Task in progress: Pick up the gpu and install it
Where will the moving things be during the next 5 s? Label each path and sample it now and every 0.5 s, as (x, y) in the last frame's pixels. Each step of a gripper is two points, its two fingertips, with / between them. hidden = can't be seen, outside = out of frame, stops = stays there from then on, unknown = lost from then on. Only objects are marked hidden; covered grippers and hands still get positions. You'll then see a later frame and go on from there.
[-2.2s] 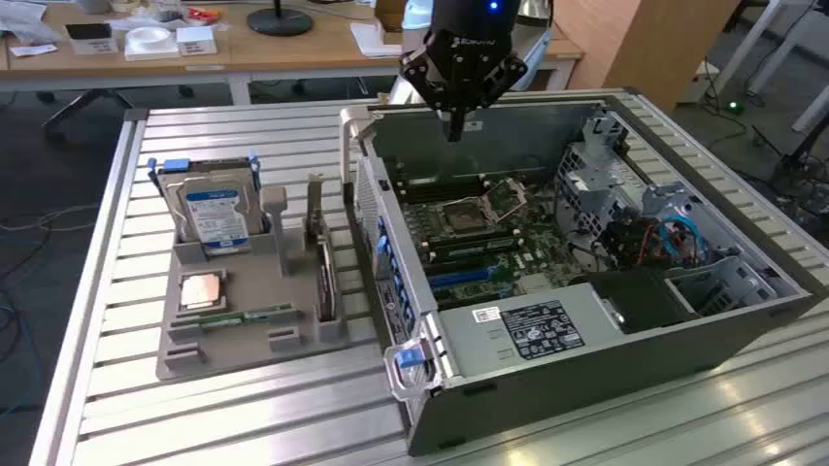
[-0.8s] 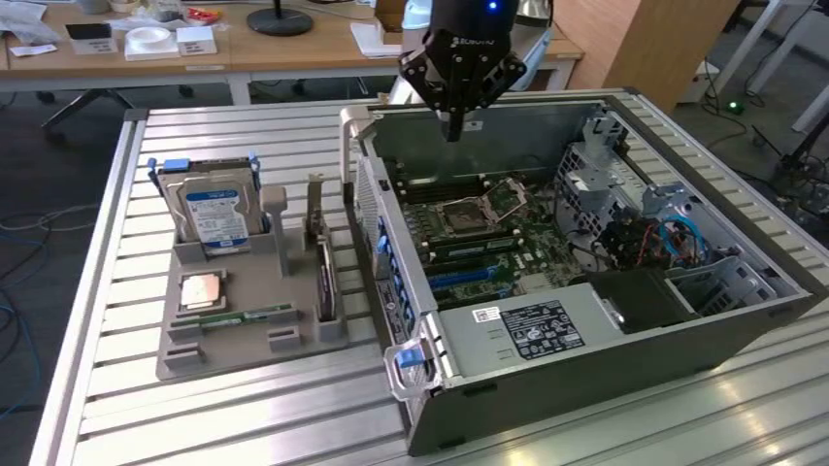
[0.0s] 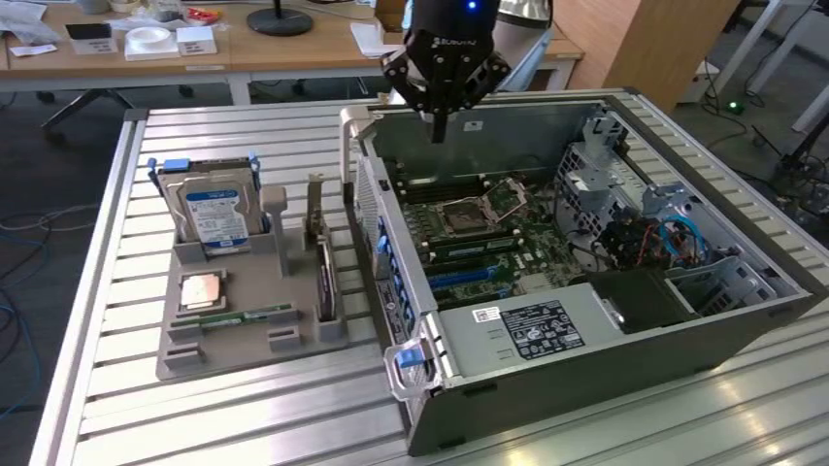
gripper: (436, 138)/(435, 138) (421, 140)/(421, 140) (405, 141)/(404, 141) (388, 143)/(388, 143) (370, 145)/(370, 145) (354, 146)/(353, 146) (341, 147)/(341, 147) (333, 148)/(332, 148) (321, 150)/(321, 150) stops

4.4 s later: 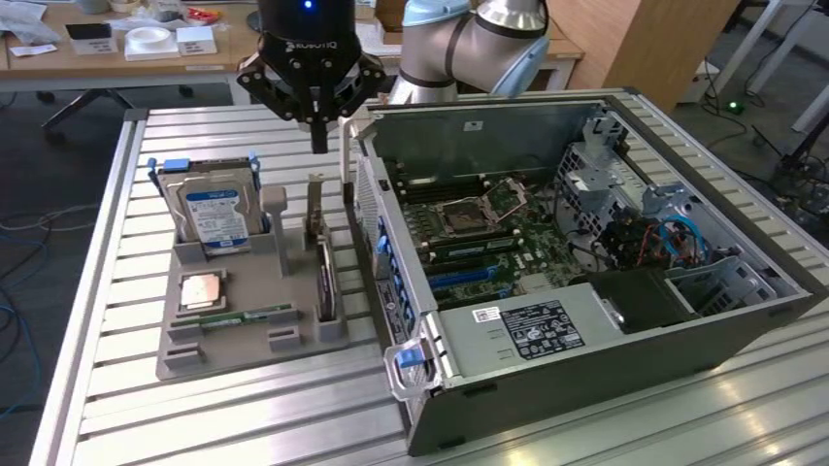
gripper: (320, 150)/(319, 150) (320, 151)/(319, 151) (319, 156)/(319, 156) (319, 161)/(319, 161) (319, 167)/(318, 167) (318, 170)/(317, 170) (317, 171)/(317, 171) (317, 171)/(316, 171) (317, 171)/(316, 171) (319, 171)/(314, 171) (328, 170)/(305, 171)

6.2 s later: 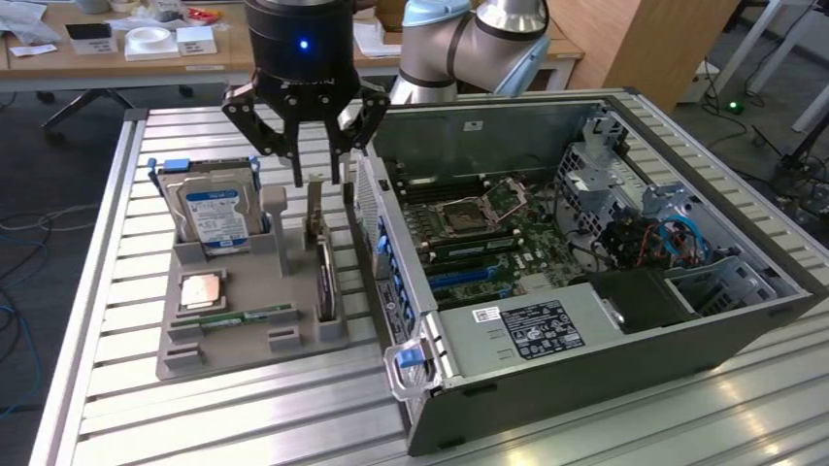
gripper: (333, 178)/(301, 180) (333, 185)/(301, 187) (333, 192)/(301, 194) (332, 198)/(301, 201) (331, 205)/(300, 207) (330, 211)/(300, 214) (330, 217)/(299, 220) (330, 223)/(300, 226) stops

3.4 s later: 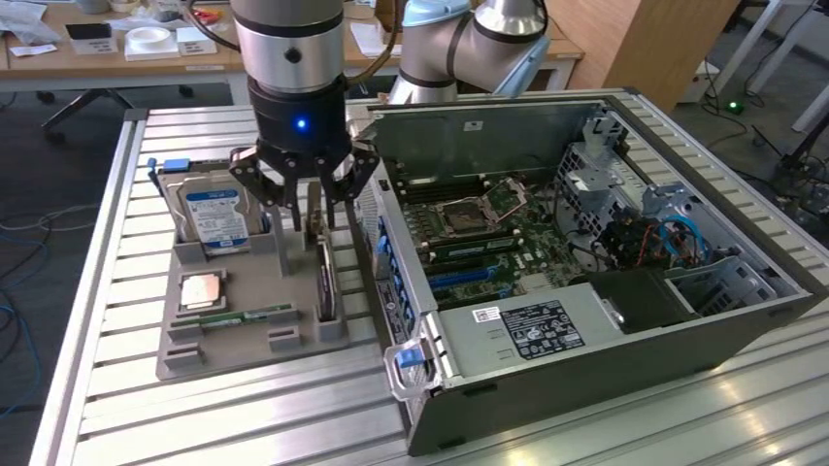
gripper: (330, 222)/(299, 225) (330, 224)/(300, 227) (330, 225)/(301, 228) (333, 226)/(304, 228) (333, 226)/(304, 229) (334, 232)/(305, 235) (334, 237)/(305, 240) (334, 240)/(305, 243) (334, 241)/(306, 244) (335, 245)/(307, 248) (336, 250)/(308, 253)

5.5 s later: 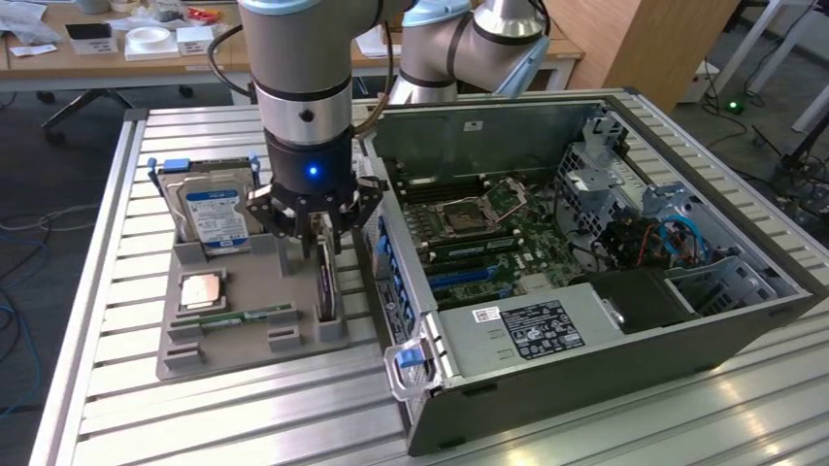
gripper: (336, 250)/(308, 253) (336, 255)/(309, 258) (336, 257)/(309, 260) (337, 258)/(309, 261) (337, 262)/(310, 265) stops

